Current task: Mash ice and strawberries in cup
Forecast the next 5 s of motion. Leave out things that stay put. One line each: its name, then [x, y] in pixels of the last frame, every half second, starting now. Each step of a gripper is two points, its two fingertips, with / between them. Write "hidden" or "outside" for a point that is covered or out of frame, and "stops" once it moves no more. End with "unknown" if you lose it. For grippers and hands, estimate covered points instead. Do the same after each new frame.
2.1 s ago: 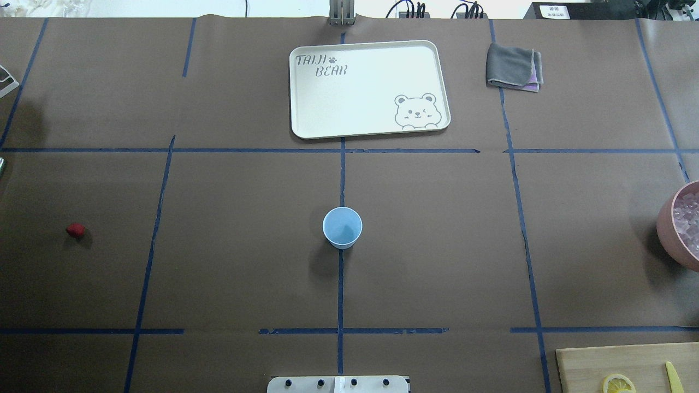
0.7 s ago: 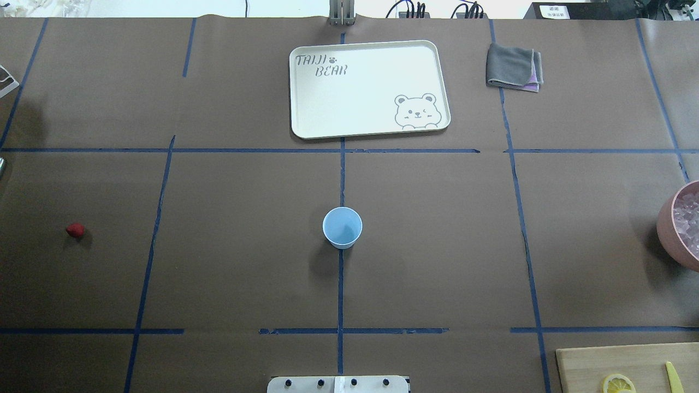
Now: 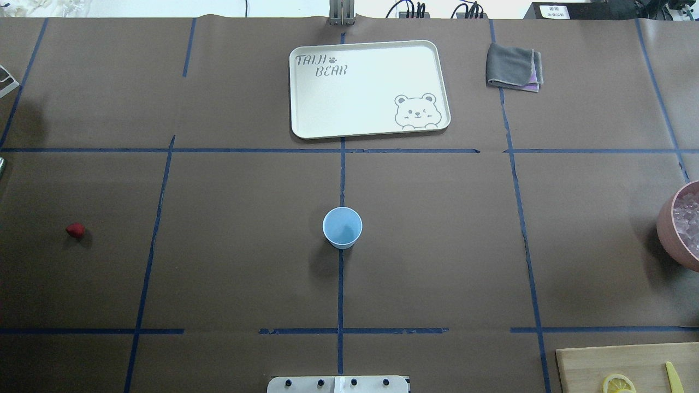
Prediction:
robot's right gripper: outside outside outside outside outside outside outside outside outside outside [693, 165]/outside

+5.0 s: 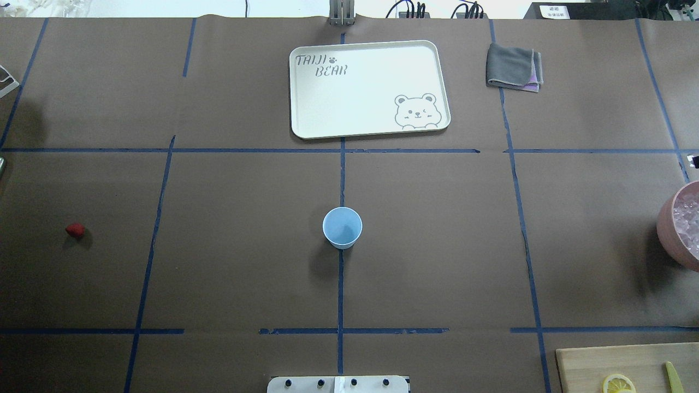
clear ice cube: [692, 160] [586, 145] [466, 164] [391, 198] hidden hidden [337, 233] stops
robot's right gripper: [695, 166]/outside [584, 143]/[594, 141] [465, 168]/[476, 166] [370, 205]/[381, 204] [340, 221]/[351, 221] [334, 226]/[351, 225] [323, 219]/[369, 218] [409, 175]/[456, 170] [549, 171]/[592, 155] [685, 198]/outside outside

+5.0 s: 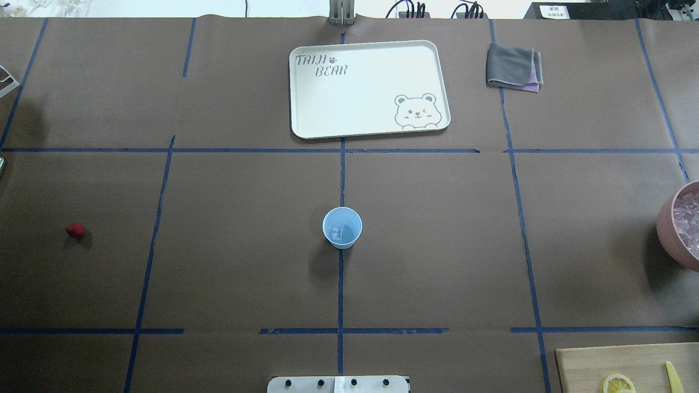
clear ice cube: hidden hidden hidden hidden hidden hidden [695, 189] [646, 153] [536, 163] [414, 187] hidden
robot's right gripper: outside outside [698, 237]/outside [698, 236]/outside [698, 235]/outside outside [698, 202]/outside [656, 157]/[667, 153] [522, 164]/[533, 163] [406, 189]/[418, 189] [337, 213]/[348, 213]

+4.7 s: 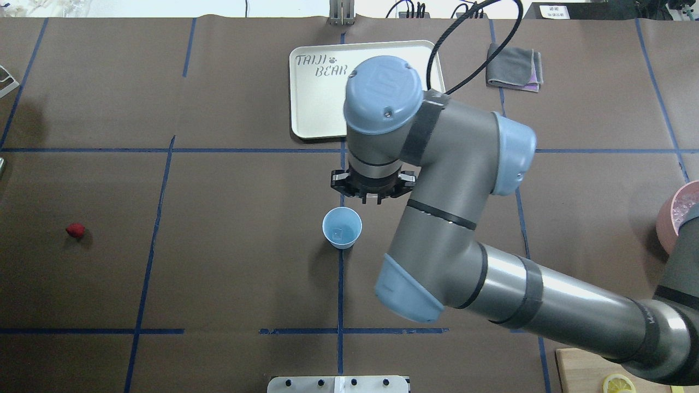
clear ice cube: [371, 200] hidden hidden hidden [343, 236] stops
robot's right gripper: [369, 199]/[380, 199] [328, 220]/[339, 221] [329, 226]/[340, 227] [313, 225]/[355, 226] [368, 198]/[416, 198] [505, 178]/[552, 168] [639, 177]/[683, 161] outside outside outside outside

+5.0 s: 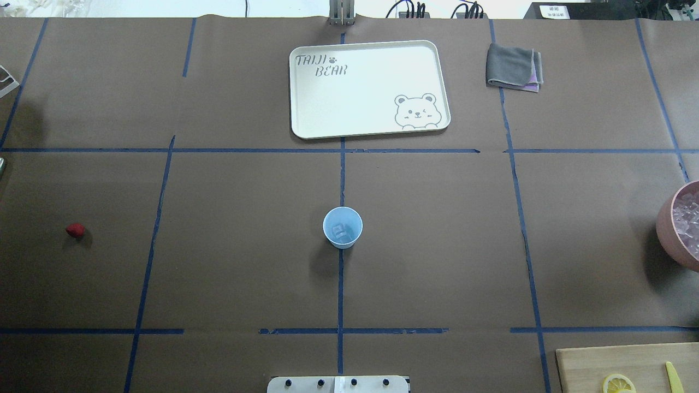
clear ice cube: hidden hidden hidden hidden hidden [564, 155] [460, 158] [374, 190] hidden hidden [342, 231]
robot's right gripper: outside outside outside outside [670, 181]/[680, 179] [560, 154]/[569, 153] [452, 159]/[462, 158] [362, 194]/[372, 194] [336, 225]/[346, 225] [331, 229]/[351, 228] [316, 227]/[361, 227]

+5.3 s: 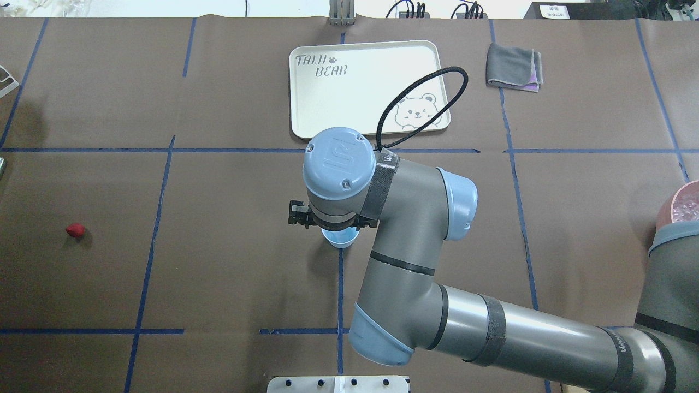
robot's left gripper: outside outside outside outside outside outside [11, 185]/[56, 192] [35, 213]/[75, 220] [46, 221]/[83, 227] [54, 231]/[91, 236] [68, 236]/[87, 238]
robot's right gripper: [310, 225]/[355, 226] [315, 213]/[360, 216] [404, 157]/[449, 156] [549, 127]/[591, 116] outside outside outside stops

